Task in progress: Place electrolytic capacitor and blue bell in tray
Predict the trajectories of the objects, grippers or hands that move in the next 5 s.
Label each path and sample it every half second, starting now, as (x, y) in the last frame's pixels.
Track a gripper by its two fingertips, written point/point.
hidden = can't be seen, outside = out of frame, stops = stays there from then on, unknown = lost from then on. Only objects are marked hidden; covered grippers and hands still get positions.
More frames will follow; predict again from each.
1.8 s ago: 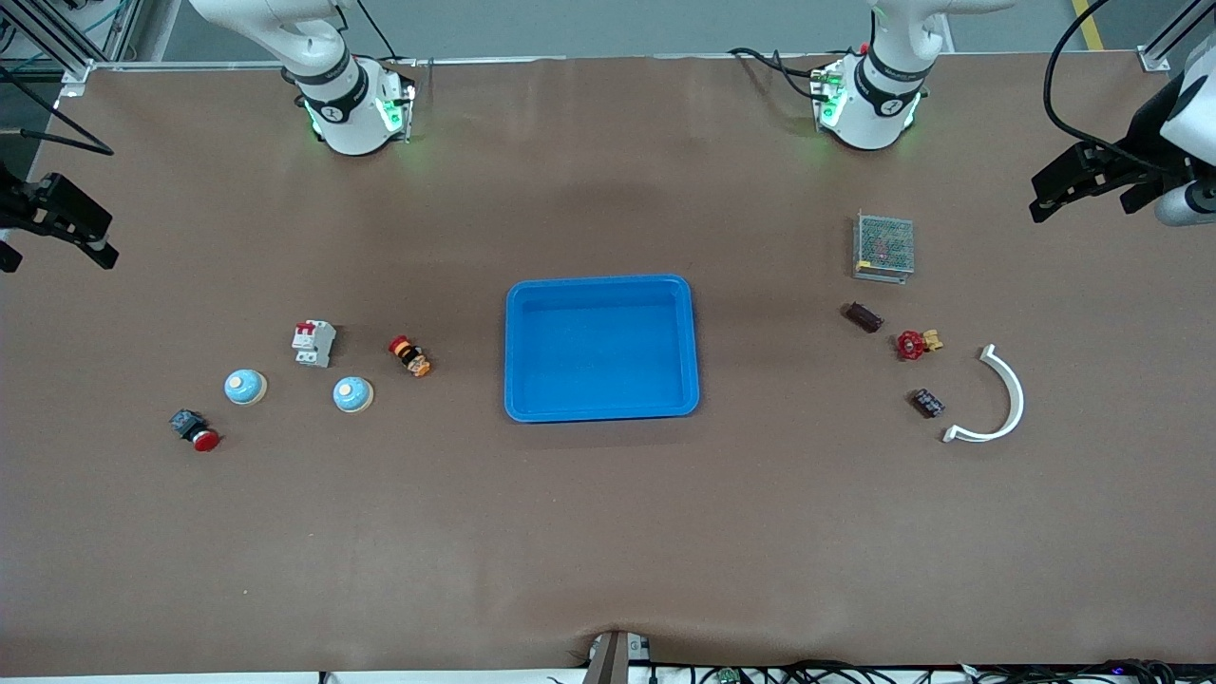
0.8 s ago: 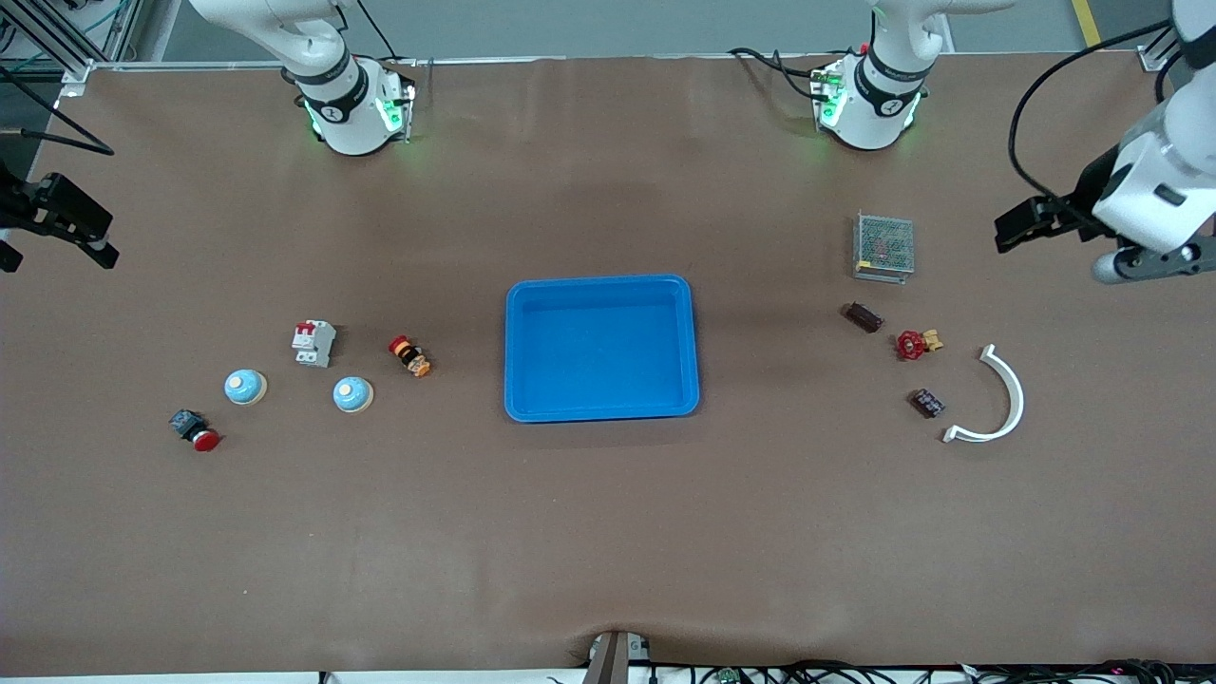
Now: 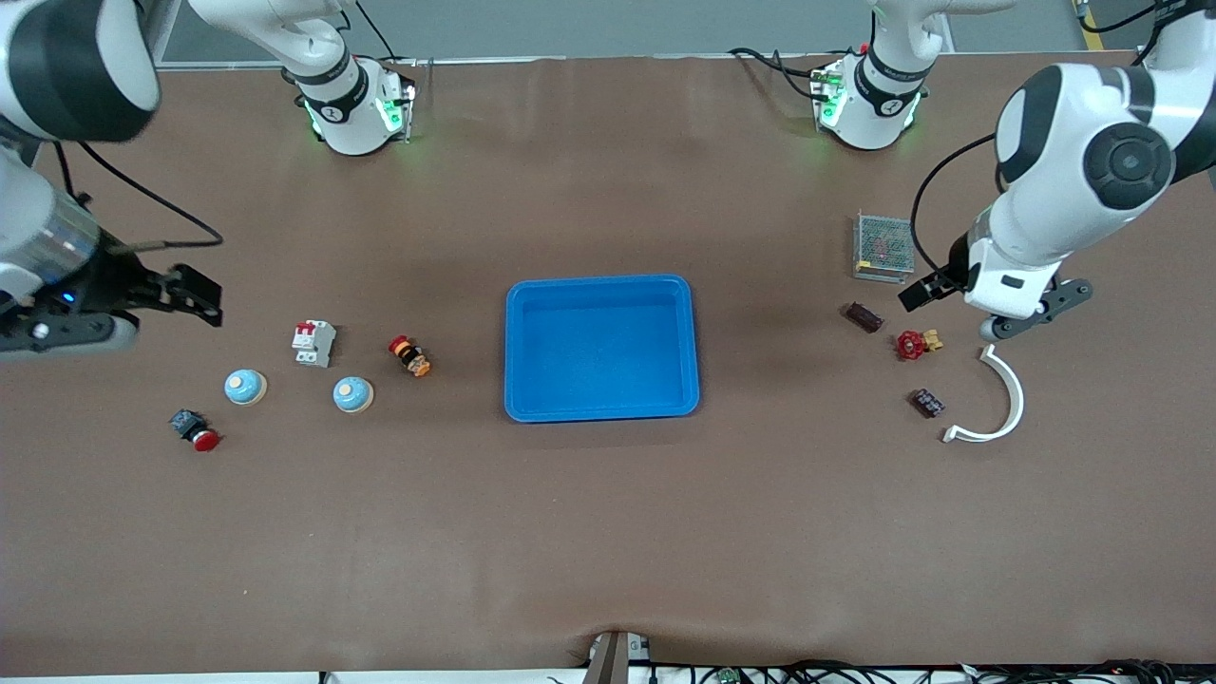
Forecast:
dark brown electrolytic capacitor: (863, 317) (863, 317) (863, 317) (863, 317) (863, 317) (863, 321) (864, 333) (856, 345) (808, 344) (750, 341) (706, 336)
robot's left gripper: (909, 305)/(961, 278) (881, 316)/(922, 284) (860, 325)/(891, 293) (851, 321)/(879, 291) (848, 324)/(872, 297) (851, 322)/(861, 310) (852, 336)/(862, 325) (856, 345)/(868, 333) (806, 335)/(818, 322) (738, 327)/(747, 313) (705, 326)/(712, 310)
robot's right gripper: (144, 330)/(220, 322) (165, 378)/(234, 361) (131, 397)/(192, 367) (154, 387)/(207, 357) (182, 385)/(230, 352) (196, 391)/(237, 355) (198, 391)/(237, 355) (209, 396)/(247, 360) (216, 399)/(254, 363) stops

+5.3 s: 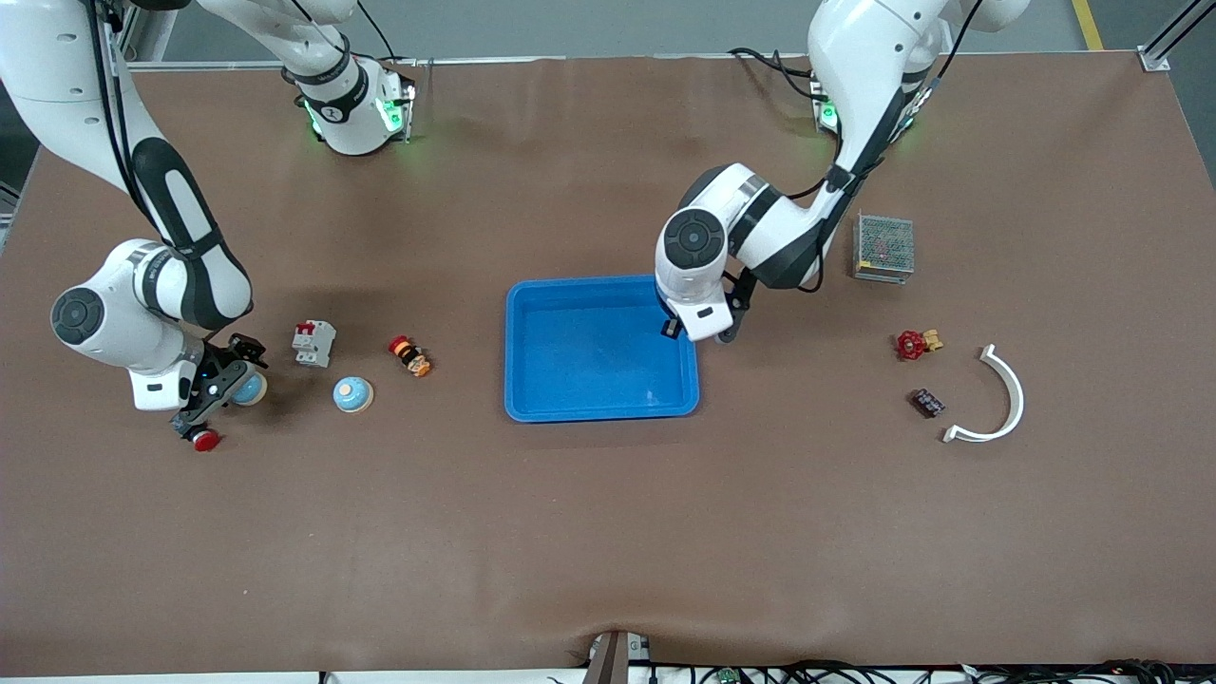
blue bell: (245, 386) (249, 386) (248, 388) (248, 381) (312, 351) (423, 313) (534, 292) (557, 302) (561, 310) stops
dark brown electrolytic capacitor: (675, 327) (654, 327) (648, 323) hidden hidden (652, 315) stops
robot's left gripper: (677, 320)/(683, 305) (655, 324)/(661, 310) (641, 320)/(646, 306) (640, 332)/(650, 304) (673, 372)/(690, 326) (752, 403)/(778, 357) (836, 422)/(869, 381) (894, 430)/(928, 391) (914, 439)/(947, 400) (928, 435)/(957, 396) (922, 424)/(944, 395)
robot's right gripper: (223, 401)/(261, 366) (233, 398)/(259, 373) (237, 400)/(263, 375) (217, 396)/(246, 372) (277, 349)/(314, 335) (418, 302)/(459, 301) (519, 281)/(558, 286) (540, 296)/(575, 300) (540, 303)/(574, 307) (546, 308)/(579, 312) (547, 311)/(580, 315)

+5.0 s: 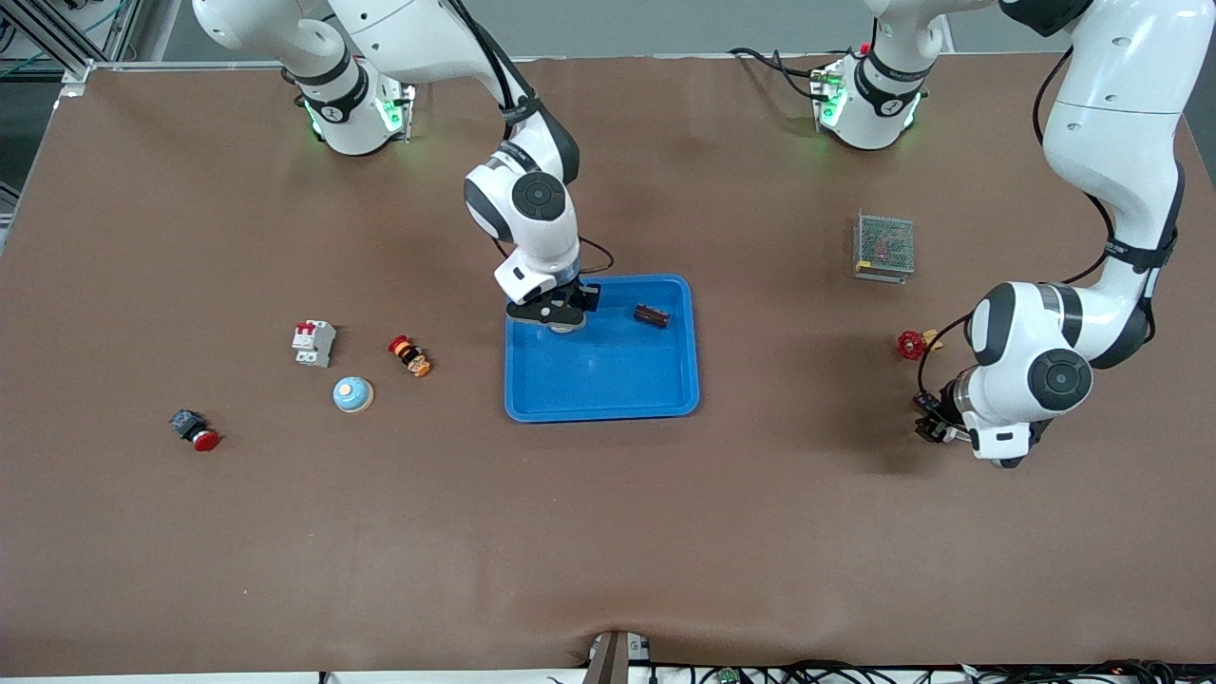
black electrolytic capacitor: (925, 403) (925, 403) (923, 414) (879, 424) (812, 417) (748, 404) (691, 385) (666, 374) (662, 369) stops
robot's left gripper: (922, 425)/(944, 395) (923, 413)/(933, 399) (923, 422)/(933, 407) (875, 432)/(884, 416) (812, 428)/(819, 411) (745, 412)/(751, 394) (674, 385)/(681, 368) (666, 377)/(671, 361) (659, 368)/(664, 352) (653, 375)/(661, 348) (665, 402)/(682, 355)
robot's right gripper: (547, 311)/(580, 314) (547, 312)/(579, 315) (540, 310)/(587, 315) (519, 301)/(569, 306) (396, 329)/(453, 321) (282, 379)/(340, 357) (284, 396)/(336, 371) (303, 400)/(353, 376) (317, 405)/(365, 381) (328, 408)/(374, 384) (329, 408)/(374, 384)

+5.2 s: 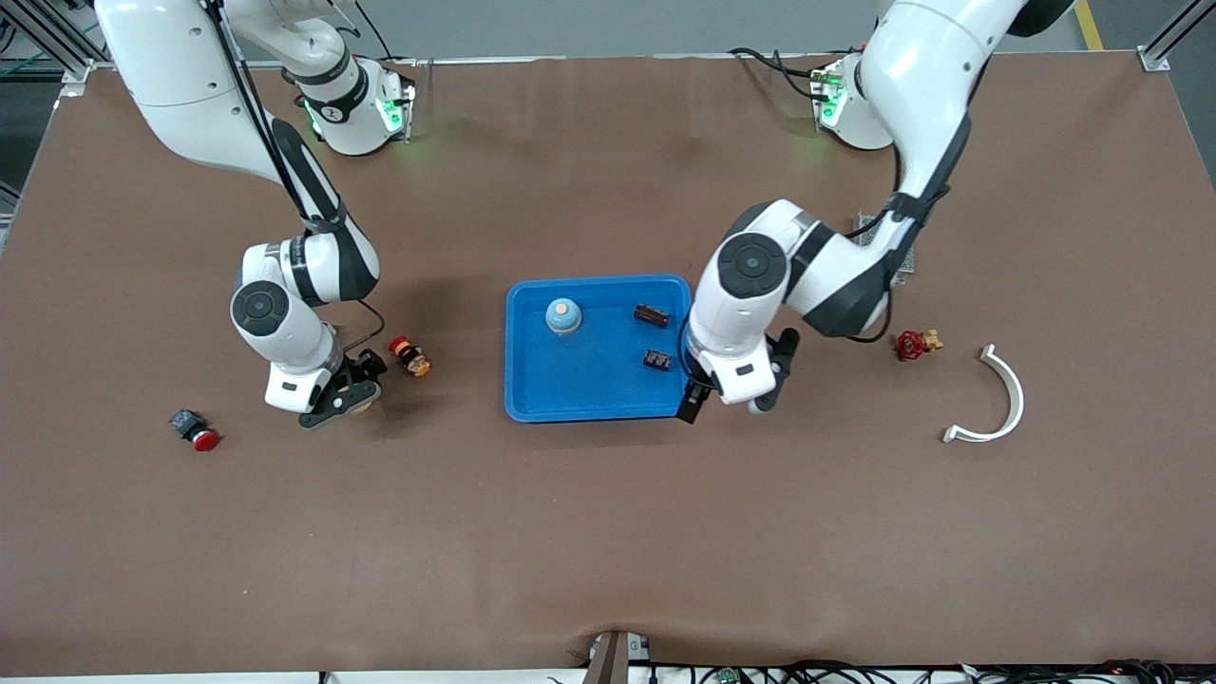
blue bell: (352, 393) (352, 395) (353, 396) (385, 382) (440, 356) (495, 338) (535, 341) (542, 356) (545, 363) stops
robot's left gripper: (688, 412)/(709, 364) (761, 417)/(796, 372) (859, 416)/(906, 376) (900, 397)/(957, 365) (926, 384)/(990, 355) (950, 365)/(1020, 341) (970, 342)/(1046, 325) (1021, 276)/(1104, 269) (1008, 239)/(1089, 235) (1006, 227)/(1085, 223) (1011, 228)/(1091, 223)
robot's right gripper: (328, 407)/(373, 384) (333, 406)/(367, 389) (335, 405)/(368, 391) (351, 394)/(384, 381) (387, 365)/(422, 359) (489, 324)/(526, 327) (523, 335)/(560, 340) (524, 349)/(560, 355) (527, 356)/(562, 362) (535, 355)/(569, 362) (538, 358)/(572, 364)

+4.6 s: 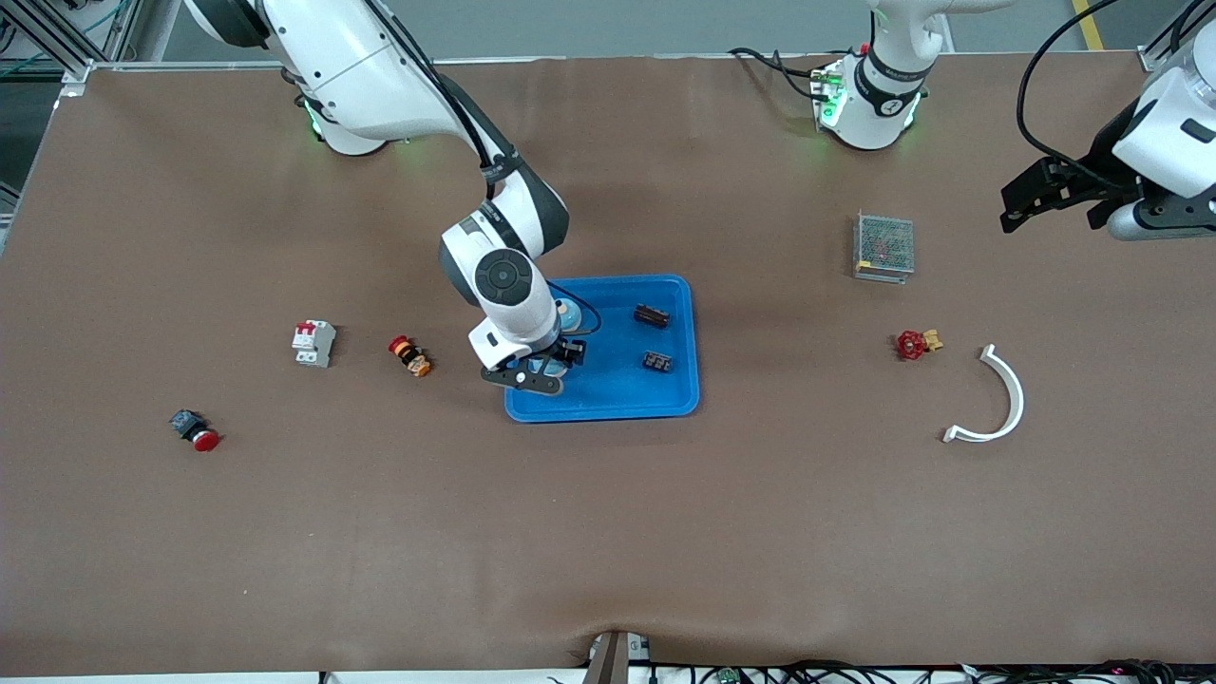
robot's right gripper: (535, 356)/(569, 362) (538, 358)/(572, 364) (539, 357)/(578, 363) (531, 352)/(580, 359) (463, 302)/(523, 306) (363, 239)/(432, 237) (200, 246)/(273, 239) (105, 256)/(179, 252) (49, 274)/(130, 273) (22, 274)/(105, 274) (8, 272)/(94, 272)

